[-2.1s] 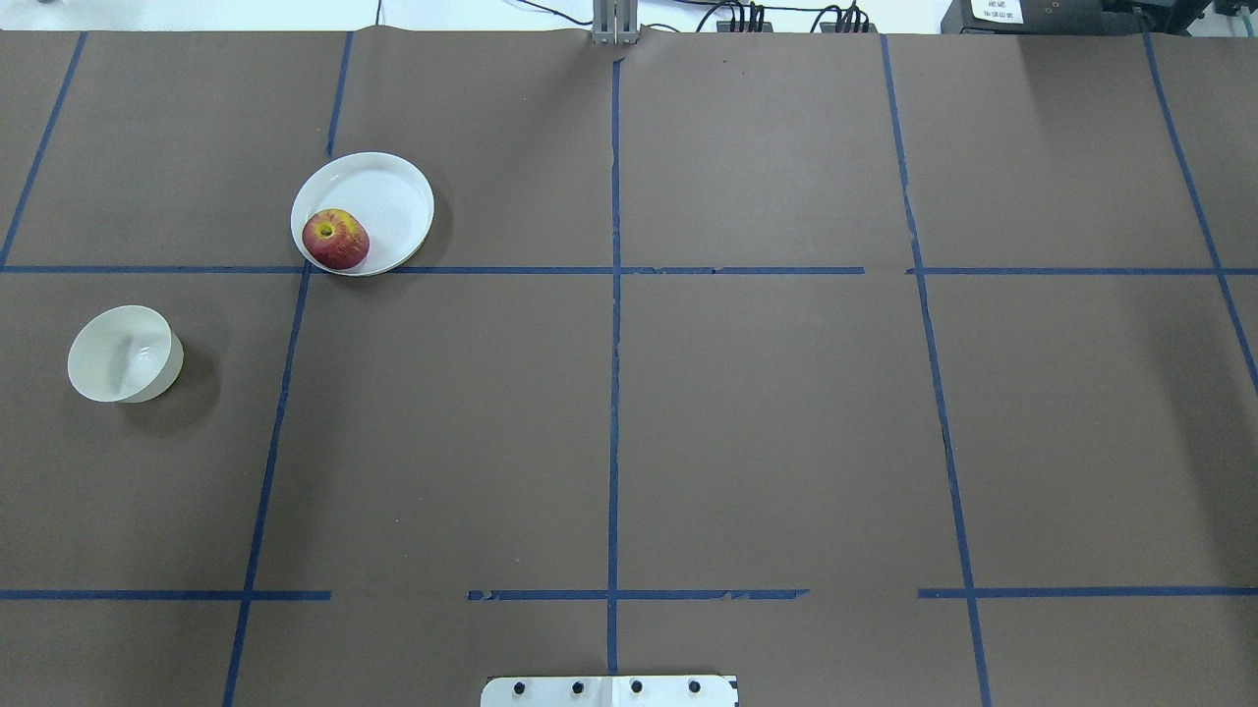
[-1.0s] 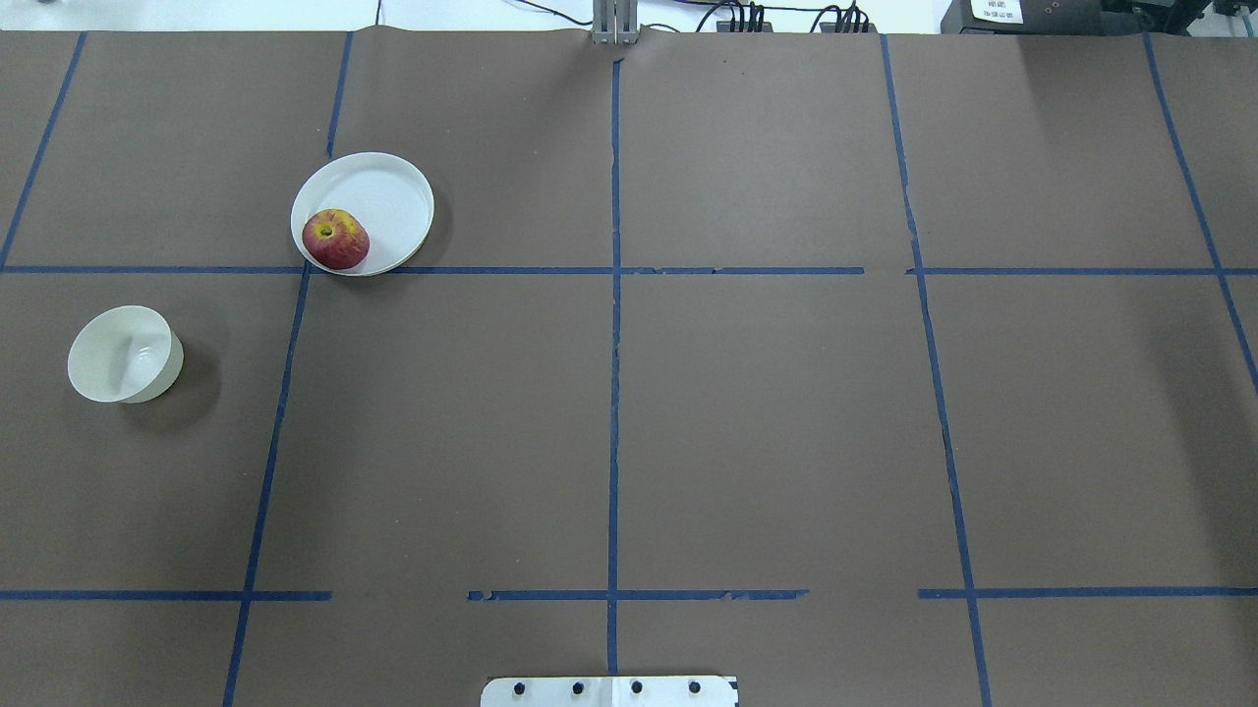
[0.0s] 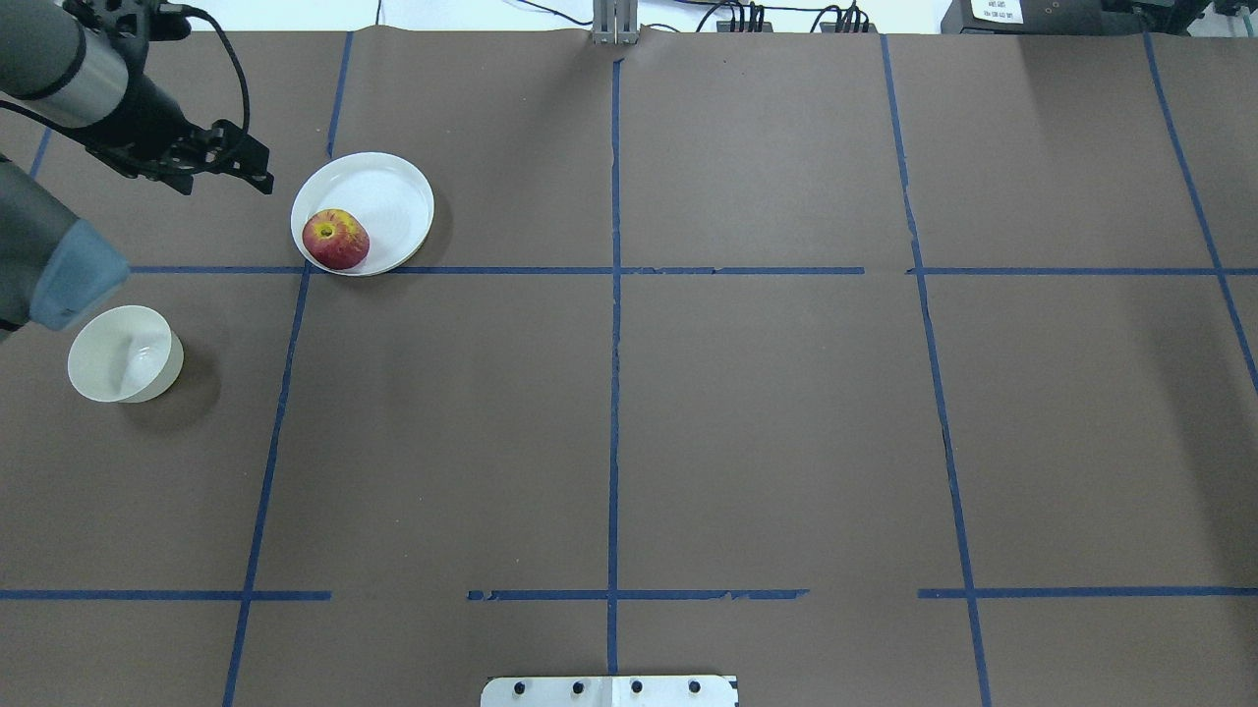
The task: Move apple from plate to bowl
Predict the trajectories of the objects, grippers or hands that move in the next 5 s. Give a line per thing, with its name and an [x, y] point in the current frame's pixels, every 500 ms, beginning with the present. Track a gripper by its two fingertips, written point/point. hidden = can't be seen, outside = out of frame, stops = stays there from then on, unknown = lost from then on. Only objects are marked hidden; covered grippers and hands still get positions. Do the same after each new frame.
red-yellow apple: [336, 240] [336, 240] [336, 240] [336, 240] [338, 242] [336, 239] [271, 213] [146, 229] [53, 286] [67, 313] [102, 336]
robot's left gripper: [194, 188]/[267, 188] [279, 207]/[345, 209] [302, 225]/[365, 229] [306, 231]/[370, 234] [315, 238]/[374, 241] [325, 248]/[372, 249] [272, 192]/[324, 189] [104, 231]/[160, 237] [15, 290]/[70, 296] [48, 311]/[100, 311] [85, 334]/[137, 333]

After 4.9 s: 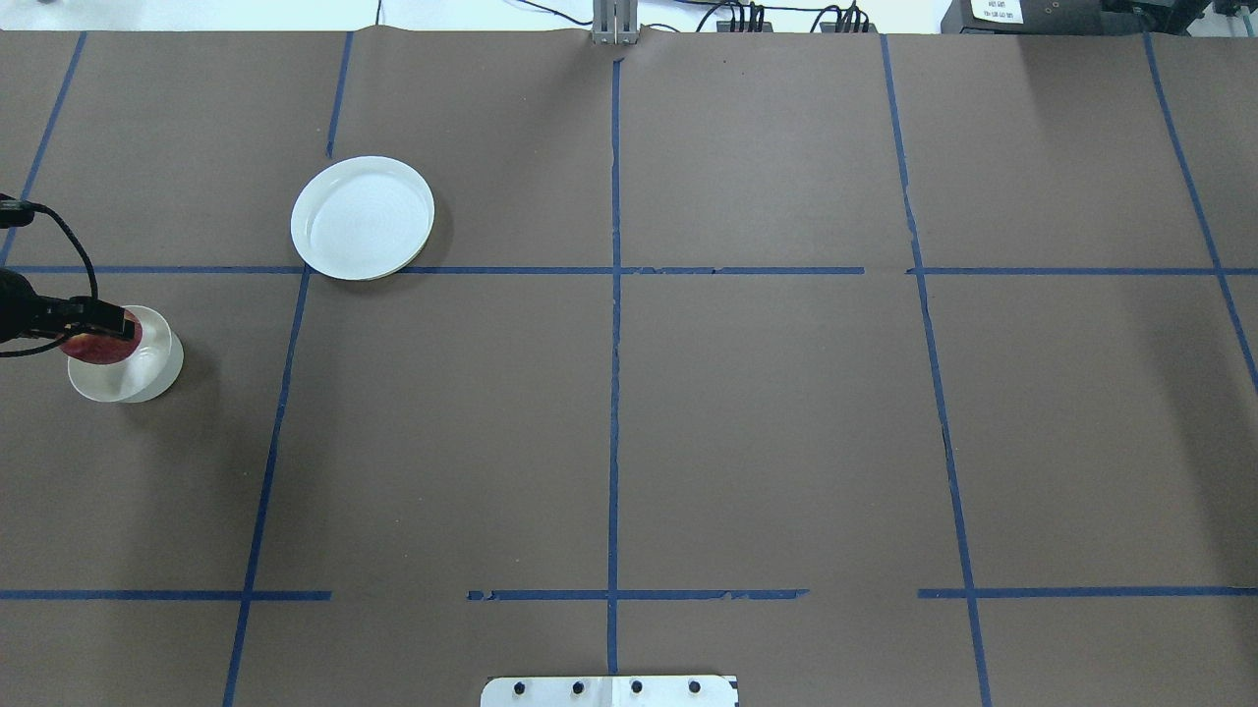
red-yellow apple: [100, 334] [116, 348] [119, 353] [126, 361] stops
robot's left gripper: [82, 332]/[134, 330] [96, 346]/[148, 345] [94, 348]/[150, 347] [88, 348]/[156, 348] [22, 312]/[91, 318] outside outside outside outside stops

